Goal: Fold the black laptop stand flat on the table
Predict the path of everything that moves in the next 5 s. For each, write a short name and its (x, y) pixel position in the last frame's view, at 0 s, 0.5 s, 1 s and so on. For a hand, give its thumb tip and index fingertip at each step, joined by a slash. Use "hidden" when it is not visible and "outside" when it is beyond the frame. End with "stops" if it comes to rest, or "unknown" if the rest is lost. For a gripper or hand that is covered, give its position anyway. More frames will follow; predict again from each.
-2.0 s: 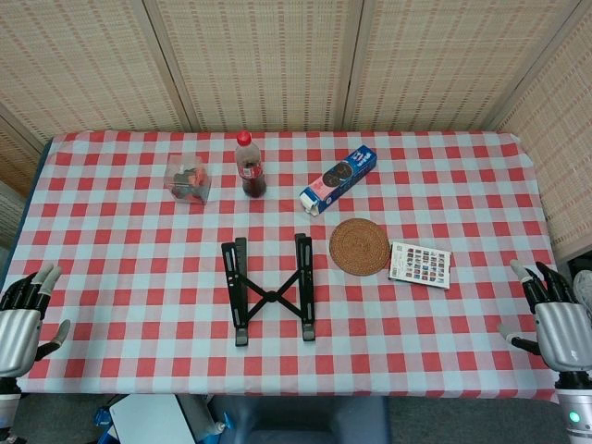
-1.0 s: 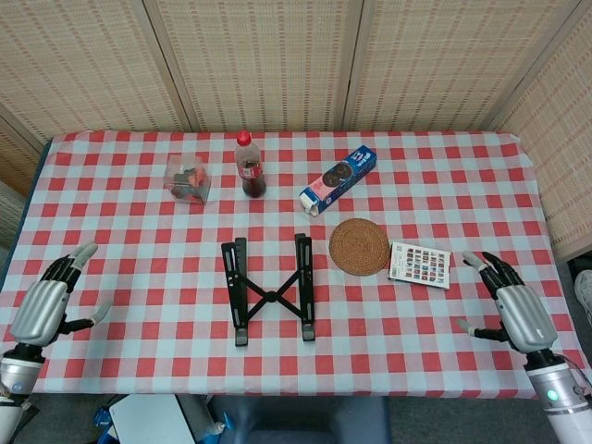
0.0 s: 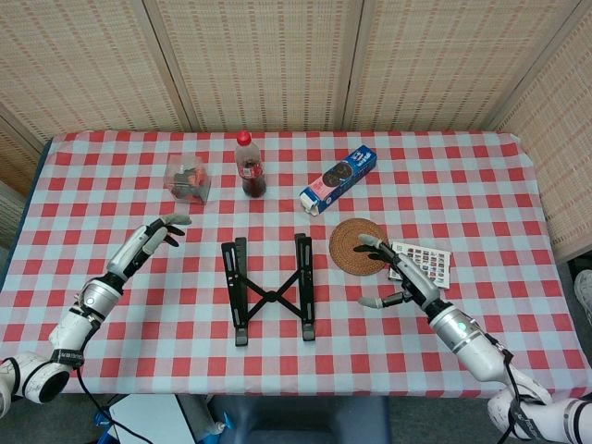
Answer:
black laptop stand: (269, 290) (269, 290) (269, 290) (267, 293) (267, 298) (267, 301) (267, 301) (266, 302) (269, 303) stops
left robot hand: (162, 240)/(190, 221) (173, 241)/(204, 225) (189, 247)/(221, 236) (196, 251)/(228, 251) (185, 266)/(217, 274) (185, 289)/(216, 295) (187, 288)/(218, 294) (188, 287)/(219, 293) (193, 295)/(220, 294) (211, 330)/(226, 304) (213, 334)/(229, 299)
right robot hand: (360, 301)/(359, 237) (328, 288)/(326, 232) (312, 288)/(308, 234) (304, 304)/(294, 251) (310, 339)/(291, 286) (314, 351)/(291, 296) (302, 352)/(281, 302) (302, 361)/(282, 314) (310, 351)/(289, 301) (325, 336)/(303, 279) (334, 327)/(315, 271)

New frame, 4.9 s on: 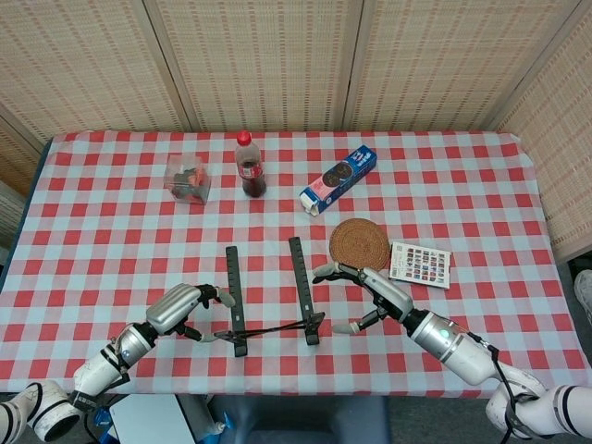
left robot hand: (216, 338)/(233, 304) (201, 317)/(213, 279) (208, 350)/(224, 313) (226, 350)/(234, 311) (230, 345)/(236, 310) (234, 343)/(239, 312) (236, 342)/(240, 316) (234, 340)/(238, 316) stops
right robot hand: (333, 327)/(314, 272) (338, 323)/(321, 266) (339, 324)/(322, 268) (342, 324)/(325, 269) (342, 326)/(325, 271) (341, 327)/(325, 272) (342, 328)/(326, 273) (343, 331)/(328, 278) (331, 332)/(319, 294) (316, 331)/(307, 307) (309, 328)/(305, 312)

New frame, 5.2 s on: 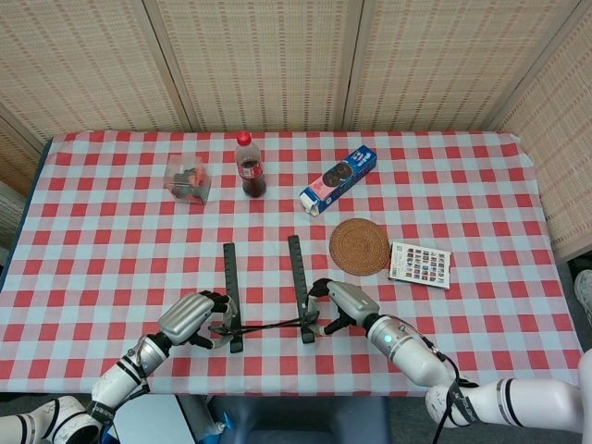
left robot hand: (231, 337)/(236, 314) (227, 333)/(233, 309) (219, 331)/(232, 300) (206, 327)/(219, 275) (196, 304)/(214, 256) (196, 277)/(220, 234) (215, 271)/(240, 229) (218, 273)/(242, 231) (220, 276)/(244, 234) (221, 277)/(244, 235) (224, 281)/(246, 238)
right robot hand: (310, 327)/(306, 313) (308, 330)/(305, 313) (304, 329)/(299, 302) (296, 314)/(292, 249) (308, 304)/(295, 244) (318, 315)/(283, 263) (308, 317)/(266, 276) (306, 315)/(266, 274) (303, 316)/(264, 279) (299, 315)/(261, 280) (296, 313)/(258, 280)

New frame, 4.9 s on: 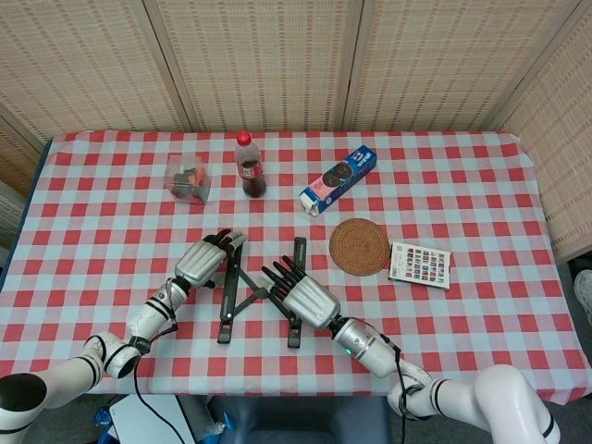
left robot hand: (223, 280)/(246, 237) (228, 284)/(247, 241) (235, 290)/(253, 244) (240, 295)/(259, 248) (191, 270)/(207, 222) (175, 267)/(187, 217) (167, 270)/(179, 219) (167, 271)/(179, 220) (167, 272)/(179, 221) (166, 271)/(178, 221) (163, 271)/(173, 220)
right robot hand: (297, 314)/(259, 280) (291, 310)/(252, 277) (282, 312)/(241, 276) (280, 314)/(238, 278) (280, 314)/(239, 289) (272, 319)/(229, 308) (275, 319)/(237, 316) (277, 318)/(240, 316) (277, 318)/(241, 317) (277, 317)/(242, 316) (285, 310)/(250, 304)

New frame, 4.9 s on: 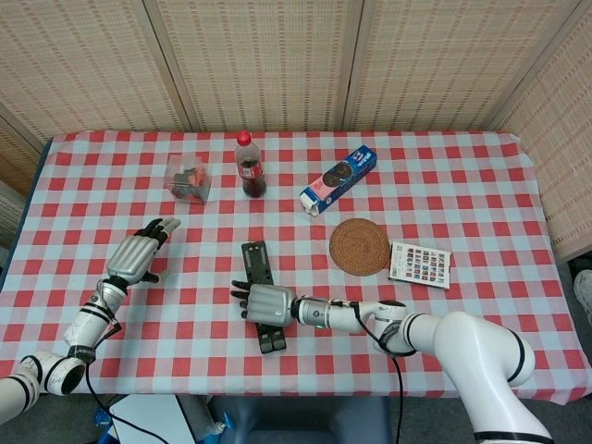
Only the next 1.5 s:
left robot hand: (168, 272)/(179, 221) (143, 266)/(146, 214) (109, 278)/(103, 224) (85, 293)/(72, 238)
right robot hand: (278, 314)/(242, 314) (315, 290)/(278, 264) (398, 290)/(377, 250) (467, 301)/(462, 255)

